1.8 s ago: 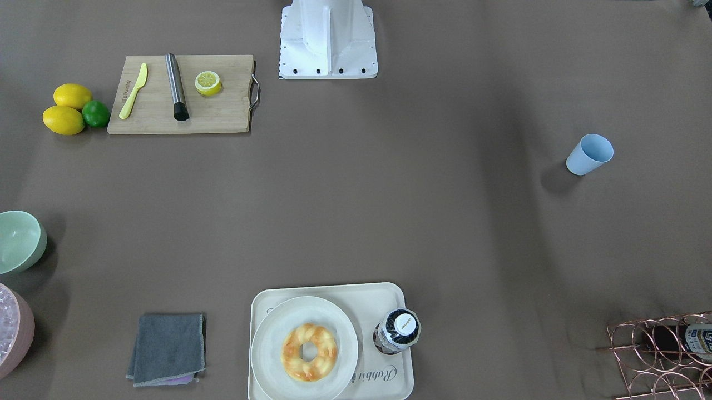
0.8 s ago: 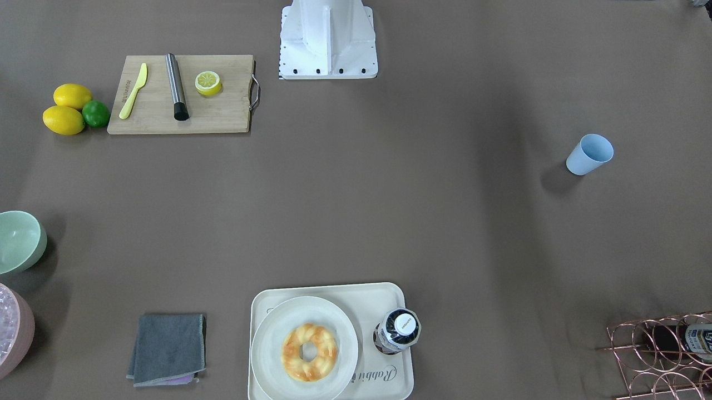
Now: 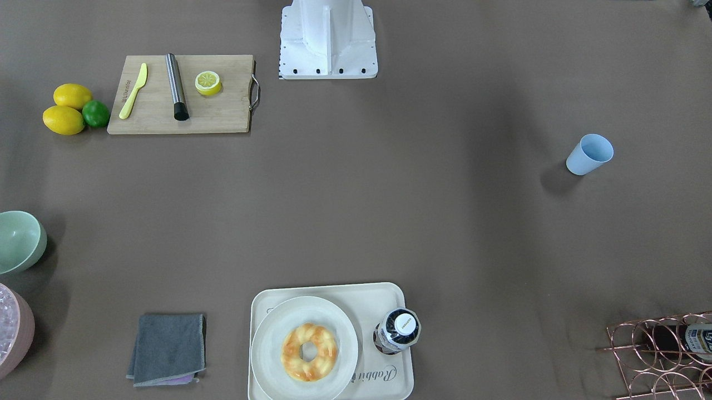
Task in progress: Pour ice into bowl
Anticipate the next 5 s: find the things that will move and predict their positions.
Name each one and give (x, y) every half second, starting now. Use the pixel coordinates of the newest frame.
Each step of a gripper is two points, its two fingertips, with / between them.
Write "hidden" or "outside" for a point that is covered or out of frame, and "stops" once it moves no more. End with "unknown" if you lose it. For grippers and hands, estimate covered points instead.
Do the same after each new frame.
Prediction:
mint green bowl: (13, 242) (13, 242) (13, 242) (13, 242) (13, 242) (13, 242) (13, 242) (13, 242) (13, 241) (13, 240) (42, 240)
robot's left gripper: outside outside outside outside/(711, 193) (703, 157)/(692, 187) (670, 148)/(664, 180) (625, 137)/(623, 171) (587, 126)/(589, 161) (582, 126)/(586, 160) (577, 126)/(582, 159) (576, 134)/(582, 166)
robot's right gripper: outside outside (14, 221)/outside (43, 244)/outside (42, 248)/outside (37, 236)/outside (55, 235)/(14, 238) (62, 235)/(32, 237) (49, 237)/(44, 237) (45, 238)/(43, 238) (59, 237)/(57, 238)

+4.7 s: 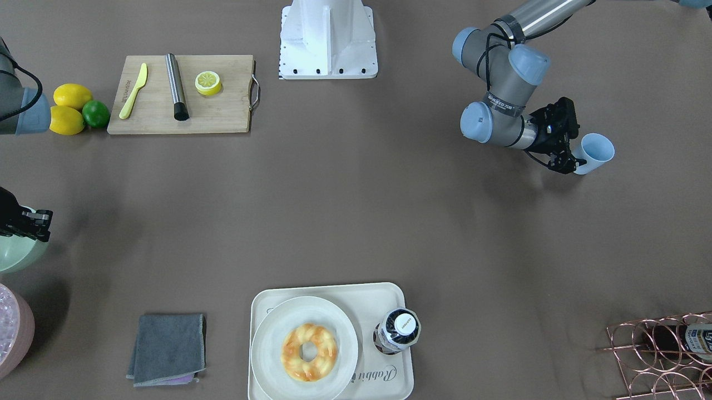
mint green bowl: (13, 240) (65, 239) (117, 238) (169, 235) (219, 225) (263, 217) (274, 217) stops
light blue cup: (591, 154) (593, 156) (595, 158) (597, 160) (600, 162) (603, 164) (608, 165) (605, 166) (594, 166) (580, 166) (559, 167)
robot's left gripper: (577, 128)/(582, 161) (578, 139)/(584, 171) (593, 147)/(600, 177) (594, 147)/(600, 175) (594, 151)/(599, 175) (597, 155)/(602, 181) (604, 156)/(608, 183) (596, 157)/(599, 184) (588, 155)/(589, 183) (575, 159)/(574, 187) (558, 161)/(556, 189)
robot's right gripper: (47, 238)/(45, 238) (79, 238)/(76, 238) (145, 239)/(143, 239) (215, 238)/(212, 237) (267, 232)/(265, 232) (302, 221)/(300, 221) (311, 221)/(309, 220) (311, 225)/(309, 225) (314, 227)/(307, 226) (318, 235)/(286, 232) (248, 261)/(207, 262)

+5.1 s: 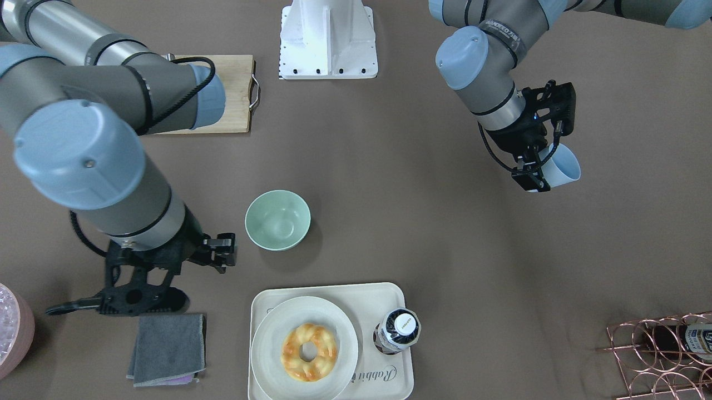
light blue cup: (554, 168) (497, 155) (443, 143) (401, 132) (363, 126) (337, 137) (312, 148) (290, 161) (277, 176) (264, 191) (257, 200)
robot's left gripper: (548, 161)/(545, 188) (495, 153)/(487, 178) (444, 139)/(433, 163) (399, 130)/(386, 150) (366, 124)/(353, 142) (336, 132)/(322, 148) (314, 147)/(302, 162) (294, 161)/(282, 176) (283, 184)/(272, 199) (265, 193)/(255, 208) (255, 201)/(251, 215)
robot's right gripper: (222, 266)/(181, 268) (126, 273)/(80, 277) (52, 264)/(8, 270) (2, 243)/outside outside outside outside outside outside stops

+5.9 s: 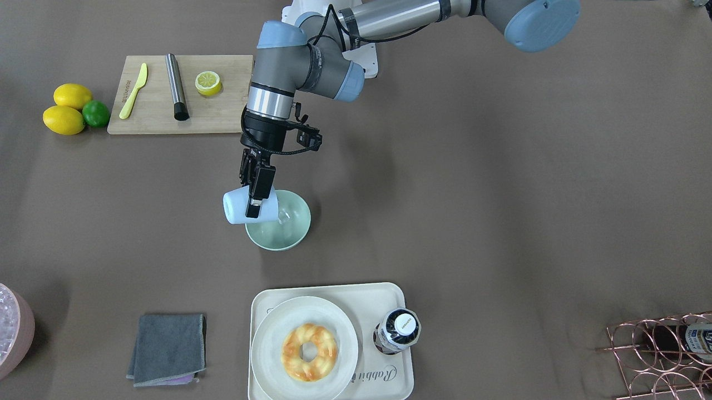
light blue cup: (251, 206) (256, 207) (288, 201) (322, 195) (369, 190) (459, 189) (533, 185) (578, 177) (622, 170) (635, 167) (631, 166)
robot's left gripper: (245, 206)/(251, 218) (247, 208)/(257, 218) (243, 207)/(255, 217) (273, 201)/(276, 212) (362, 190)/(361, 206) (452, 189)/(450, 210) (548, 181)/(545, 206) (619, 166)/(617, 192) (640, 157)/(639, 183) (634, 156)/(634, 181) (632, 155)/(631, 182)

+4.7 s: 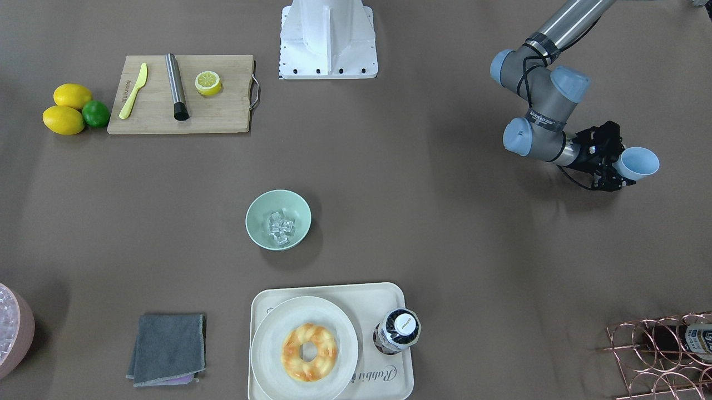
robot's left gripper: (633, 156)/(632, 181) (630, 151)/(629, 184) (634, 138)/(627, 175) (670, 148)/(649, 189) outside/(682, 205) outside outside outside outside outside outside
robot's right gripper: outside outside outside outside outside outside outside outside outside (31, 218)/outside (151, 222)/(99, 218)

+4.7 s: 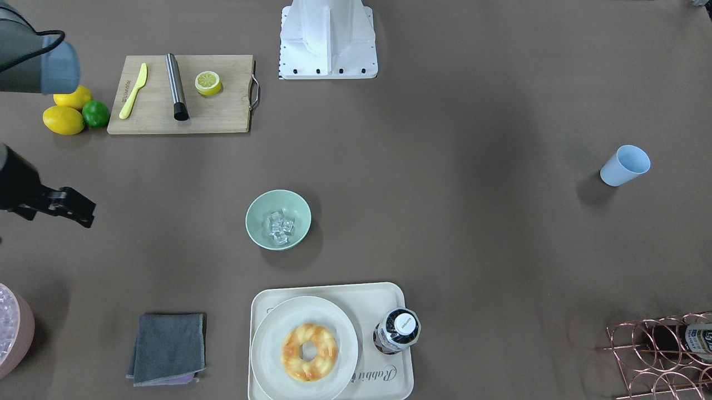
mint green bowl: (278, 220) (278, 220) (278, 220) (278, 220) (278, 220) (278, 220) (278, 220) (279, 221) (283, 226) (269, 237) (251, 248)
clear ice cubes: (280, 227) (280, 227) (280, 227) (280, 227) (280, 227) (280, 227) (280, 227) (282, 228) (287, 233) (274, 244) (257, 256)
robot's right gripper: (89, 222)/(37, 215) (190, 221)/(139, 220) (240, 222)/(192, 226) (251, 235)/(206, 240) (256, 239)/(212, 243) (265, 235)/(225, 240) (270, 232)/(235, 237) (264, 233)/(247, 235) (256, 234)/(254, 234) (249, 238)/(247, 238) (205, 256)/(203, 256)

